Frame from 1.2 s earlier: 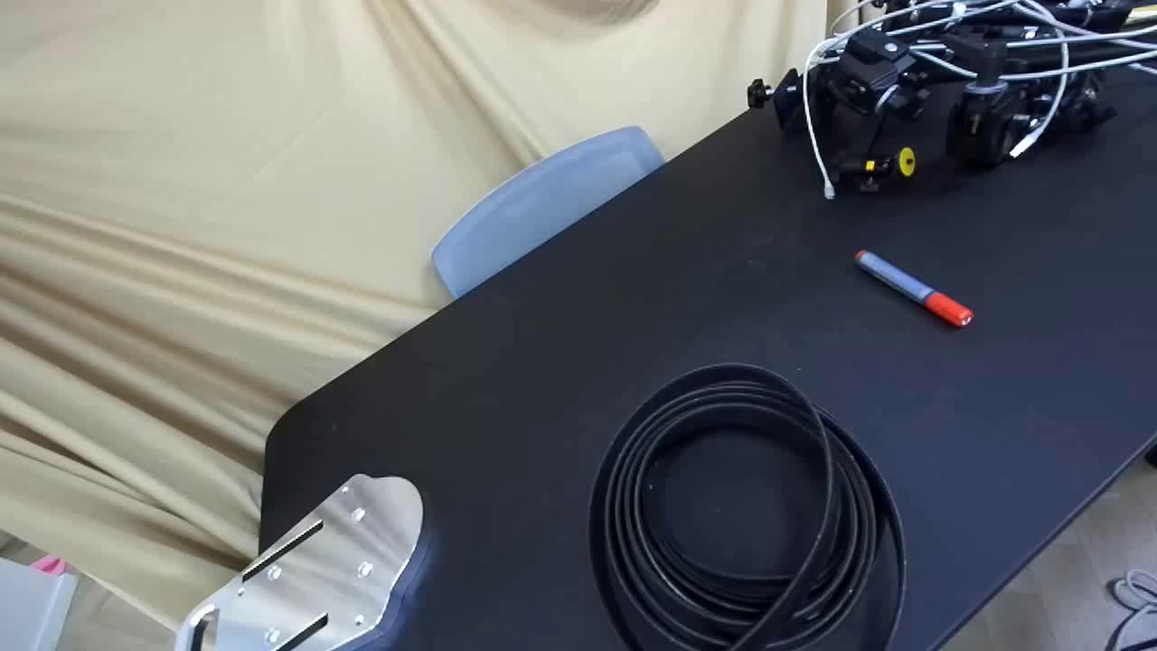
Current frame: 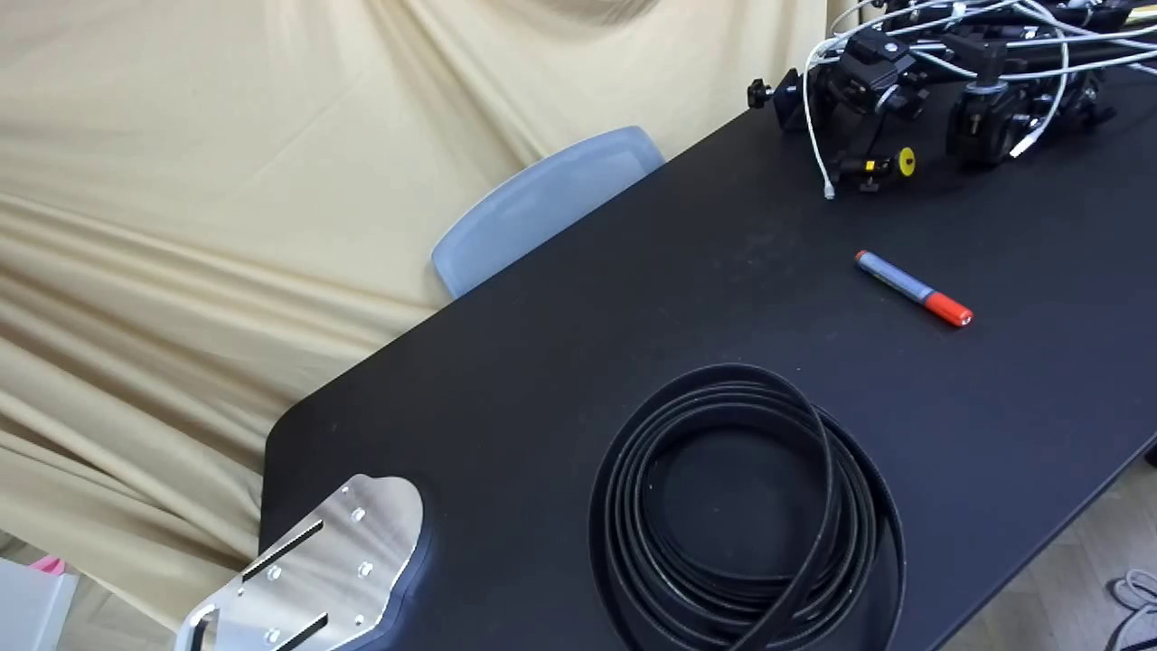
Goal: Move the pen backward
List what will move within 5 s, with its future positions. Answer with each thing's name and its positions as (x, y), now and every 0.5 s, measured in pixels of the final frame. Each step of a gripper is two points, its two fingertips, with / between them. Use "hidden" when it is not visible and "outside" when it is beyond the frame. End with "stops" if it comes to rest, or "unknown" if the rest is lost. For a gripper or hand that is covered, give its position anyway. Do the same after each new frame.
marker pen with red cap: (915, 289) (915, 289) (915, 289) (915, 289) (915, 289) (915, 289) (914, 281) (914, 266) (908, 244) (860, 189) (791, 187)
black robot gripper: outside outside outside (870, 184)/(956, 137) (865, 247)/(946, 195) (884, 283)/(963, 235) (901, 290)/(966, 251) (913, 281)/(951, 253) (919, 263)/(933, 246) (873, 205)/(884, 189) (803, 201)/(813, 186)

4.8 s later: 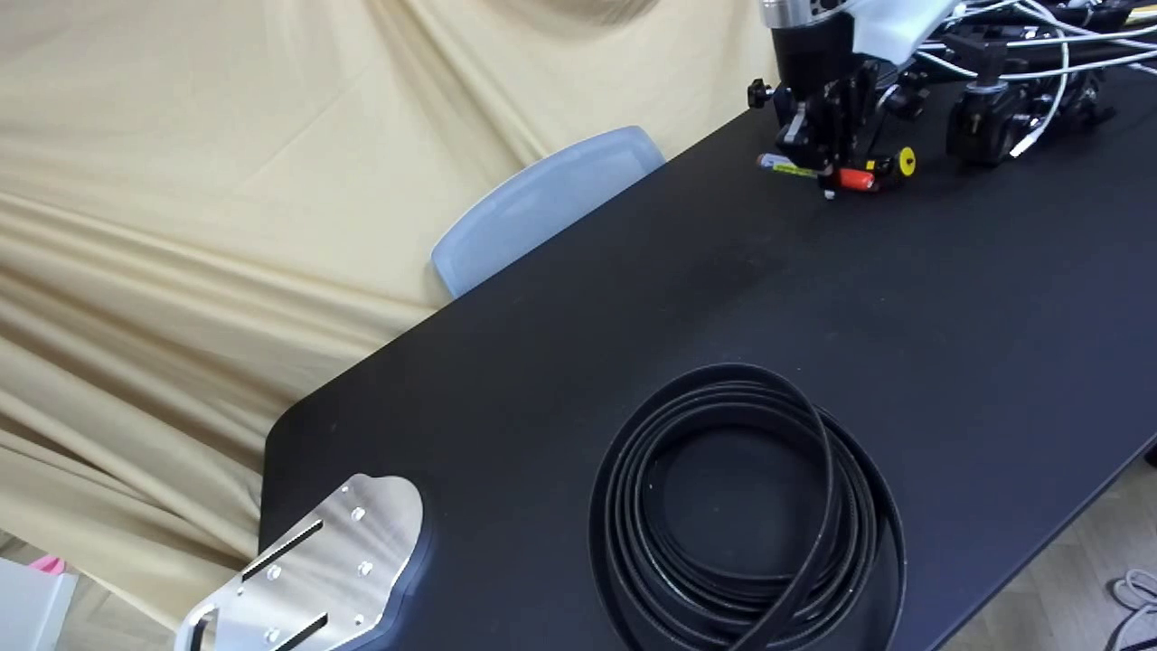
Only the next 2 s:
marker pen with red cap: (817, 172) (751, 211) (737, 230) (727, 249) (720, 262)
black robot gripper: (830, 186)/(841, 172) (762, 224)/(771, 207) (742, 241)/(759, 219) (725, 256)/(751, 229) (712, 268)/(745, 237)

